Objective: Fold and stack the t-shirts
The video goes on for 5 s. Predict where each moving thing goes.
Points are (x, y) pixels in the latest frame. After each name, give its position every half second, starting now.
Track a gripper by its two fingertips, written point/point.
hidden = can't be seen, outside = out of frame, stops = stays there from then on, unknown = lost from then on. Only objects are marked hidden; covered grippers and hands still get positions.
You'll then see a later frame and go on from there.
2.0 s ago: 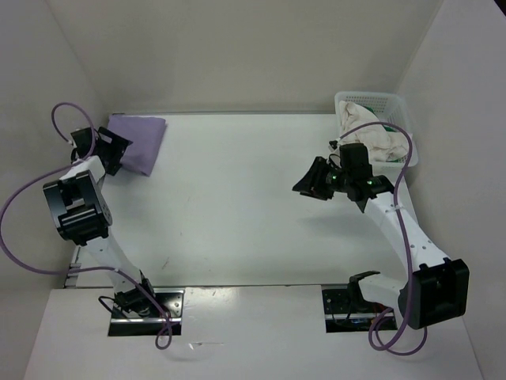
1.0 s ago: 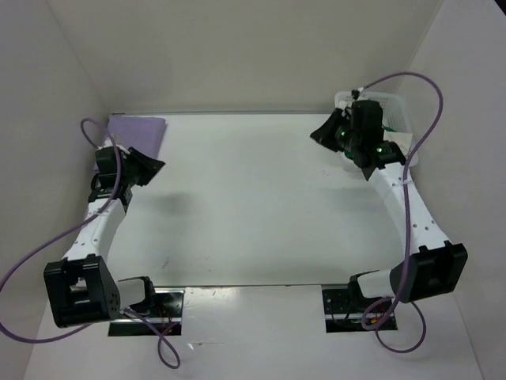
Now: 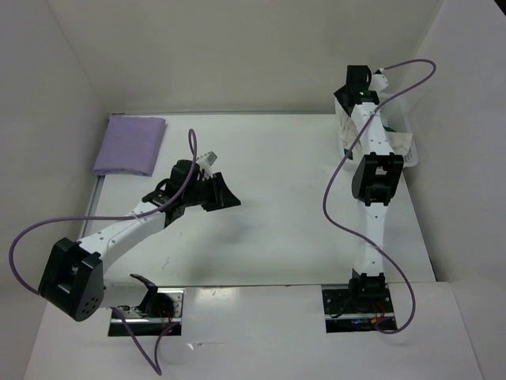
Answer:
white t-shirt: (370, 135) (370, 135) (370, 134) (371, 134) (346, 138) (266, 160) (289, 215) (308, 227) stops
robot's left gripper: (234, 203)/(240, 202) (234, 205)/(240, 204) (235, 204)/(241, 202) (235, 204)/(241, 202) (231, 185)/(241, 181) (175, 163)/(183, 153) (167, 172)/(175, 161) (211, 188)/(223, 184) (249, 216)/(269, 214) (247, 217)/(250, 216) (206, 169)/(206, 169)
robot's right gripper: (341, 97)/(347, 106) (352, 103)/(357, 111) (347, 94)/(354, 105) (345, 104)/(345, 104) (349, 67)/(349, 67) (339, 18)/(339, 18) (276, 179)/(276, 179) (260, 135)/(267, 138) (300, 190)/(305, 193) (303, 206)/(312, 212) (302, 209)/(311, 216)

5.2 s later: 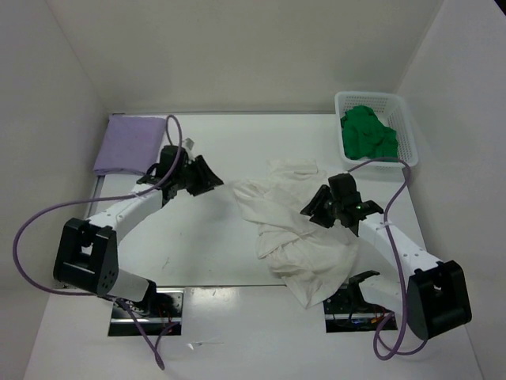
white t-shirt: (304, 226) (304, 226) (301, 225) (298, 224) (280, 220) (265, 217) (261, 201) (253, 158) (247, 151) (234, 181) (233, 176)
robot's left gripper: (214, 186)/(222, 182) (238, 214)/(246, 211) (246, 207)/(246, 207) (210, 180)/(210, 180) (175, 175)/(175, 175) (174, 170)/(174, 170) (175, 163)/(175, 163) (144, 110)/(144, 110) (106, 59)/(106, 59) (163, 107)/(163, 107) (184, 104)/(199, 92)
robot's right gripper: (303, 212)/(310, 218) (305, 213)/(307, 215) (304, 210)/(311, 215) (301, 176)/(303, 177) (295, 177)/(310, 184) (306, 186)/(321, 193) (300, 183)/(300, 183) (334, 91)/(334, 91) (361, 75)/(361, 75) (294, 120)/(294, 120) (302, 93)/(311, 98)

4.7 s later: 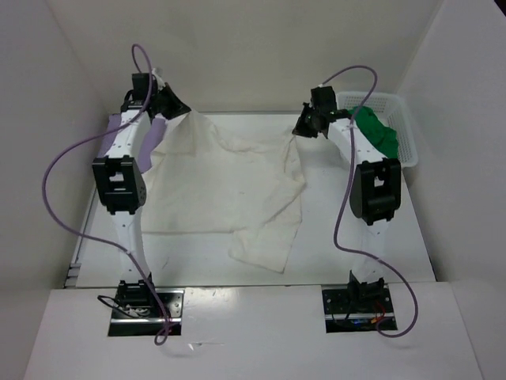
white t-shirt: (226, 188) (237, 168) (237, 168) (237, 168) (237, 168) (238, 168) (238, 168) (257, 151) (282, 131) (250, 187) (237, 101)
robot's left gripper: (189, 108)/(189, 108) (170, 118)/(187, 106) (140, 201)/(143, 195) (135, 205)/(138, 195) (135, 191)/(135, 191) (151, 185)/(151, 185) (153, 184)/(153, 184) (152, 119)/(152, 119) (75, 28)/(75, 28) (144, 96)/(144, 96) (116, 42)/(116, 42)
robot's right gripper: (295, 131)/(295, 131) (306, 116)/(307, 117) (305, 191)/(306, 192) (304, 198)/(307, 199) (310, 219)/(316, 225) (295, 238)/(302, 245) (296, 238)/(296, 238) (322, 104)/(322, 104) (431, 10)/(431, 10) (312, 52)/(312, 52) (327, 8)/(327, 8)

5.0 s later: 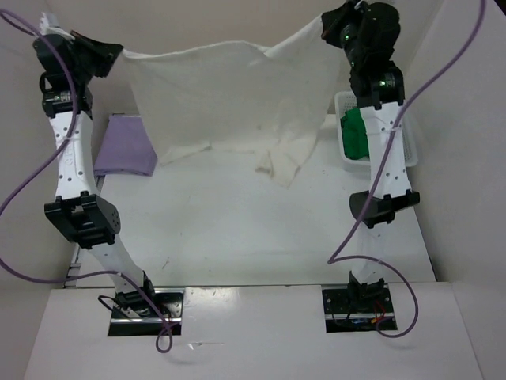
white t-shirt: (237, 101) (238, 123) (241, 145) (244, 167) (246, 177) (246, 168) (245, 164) stops
robot's left gripper: (121, 46)/(121, 46) (133, 101)/(133, 101) (152, 180)/(152, 180) (151, 206)/(151, 206) (151, 201)/(151, 201) (149, 192)/(149, 192) (155, 190)/(155, 190) (143, 183)/(152, 171) (153, 213)/(158, 207) (159, 210)/(159, 209) (159, 209)/(159, 209)
robot's right gripper: (323, 14)/(323, 14) (326, 74)/(326, 74) (318, 196)/(318, 196) (322, 222)/(322, 222) (319, 202)/(319, 202) (324, 168)/(324, 168) (322, 152)/(322, 152) (316, 143)/(322, 147) (328, 172)/(328, 172) (330, 193)/(336, 199) (336, 200)/(339, 204)

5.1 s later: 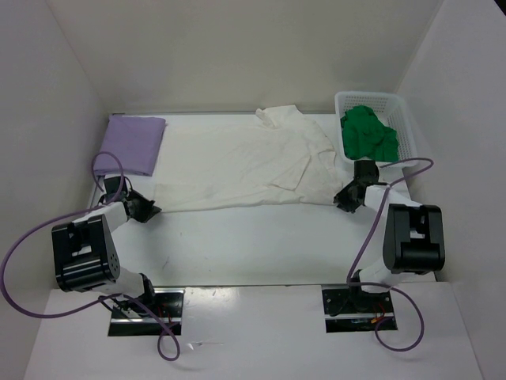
white t-shirt: (245, 163) (244, 169) (244, 177) (244, 177) (244, 177) (244, 177) (244, 177) (244, 177) (244, 177) (244, 179) (246, 187)
robot's left gripper: (159, 209)/(159, 209) (149, 216)/(149, 216) (139, 233)/(150, 211) (186, 194)/(186, 194) (224, 208)/(224, 208) (209, 206)/(209, 206) (199, 211)/(199, 211) (196, 209)/(197, 208) (198, 206)/(199, 206) (202, 219)/(204, 217) (199, 241)/(200, 239)
robot's right gripper: (336, 202)/(338, 205) (342, 211)/(342, 211) (338, 210)/(344, 220) (294, 203)/(294, 203) (288, 204)/(294, 209) (291, 210)/(293, 212) (286, 201)/(286, 201) (268, 165)/(271, 167) (278, 196)/(278, 196) (270, 214)/(270, 214) (275, 230)/(275, 230)

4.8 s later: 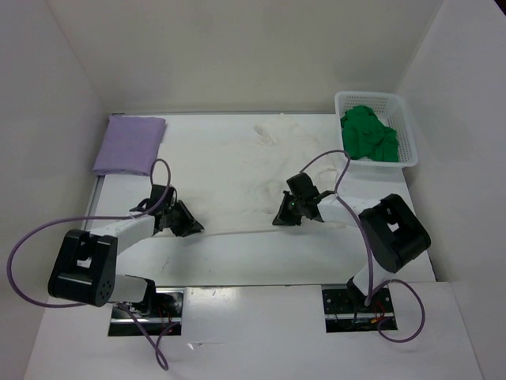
white t-shirt: (245, 183) (248, 194) stops
robot's left gripper: (200, 230)/(202, 228) (199, 254)/(200, 253) (175, 153)/(175, 153) (163, 146)/(169, 142) (159, 152)/(165, 149) (161, 151)/(164, 149) (159, 154)/(167, 150) (159, 148)/(166, 144) (160, 153)/(168, 150) (164, 152)/(164, 152) (164, 153)/(164, 153)
robot's right gripper: (274, 223)/(274, 223) (277, 241)/(277, 241) (277, 195)/(277, 195) (270, 183)/(270, 183) (269, 177)/(269, 177) (278, 168)/(280, 169) (288, 141)/(292, 144) (286, 146)/(290, 148) (286, 145)/(290, 147) (287, 116)/(294, 119) (286, 120)/(298, 124)

